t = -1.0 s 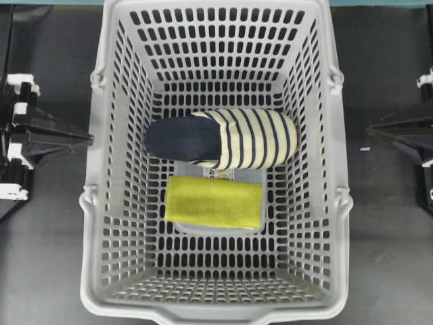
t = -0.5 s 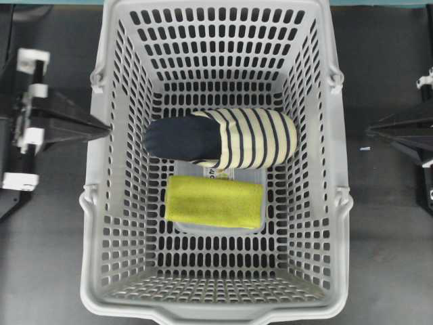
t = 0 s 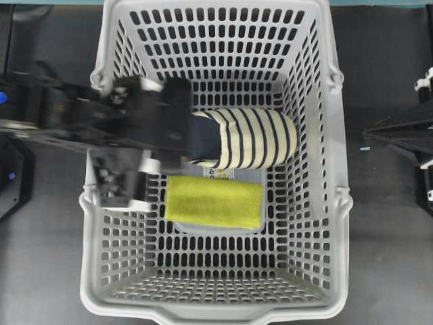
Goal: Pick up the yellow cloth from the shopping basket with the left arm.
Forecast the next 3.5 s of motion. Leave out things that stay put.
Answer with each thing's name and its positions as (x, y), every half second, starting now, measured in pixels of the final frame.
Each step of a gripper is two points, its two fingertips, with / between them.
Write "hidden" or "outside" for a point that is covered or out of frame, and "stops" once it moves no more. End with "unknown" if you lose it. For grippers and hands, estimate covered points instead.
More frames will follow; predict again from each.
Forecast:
yellow cloth: (214, 202) (214, 202) (215, 197) (216, 192) (218, 186) (220, 180) (221, 174) (217, 173)
robot's left gripper: (193, 161)/(192, 166) (230, 173)/(224, 224) (231, 189)/(225, 231) (236, 199)/(234, 210) (247, 176)/(245, 190) (251, 170)/(249, 184) (245, 165)/(244, 178) (242, 166)/(241, 179)
robot's right gripper: (382, 138)/(381, 128) (385, 143)/(383, 121) (386, 144)/(384, 120) (389, 143)/(387, 120) (393, 143)/(391, 120) stops

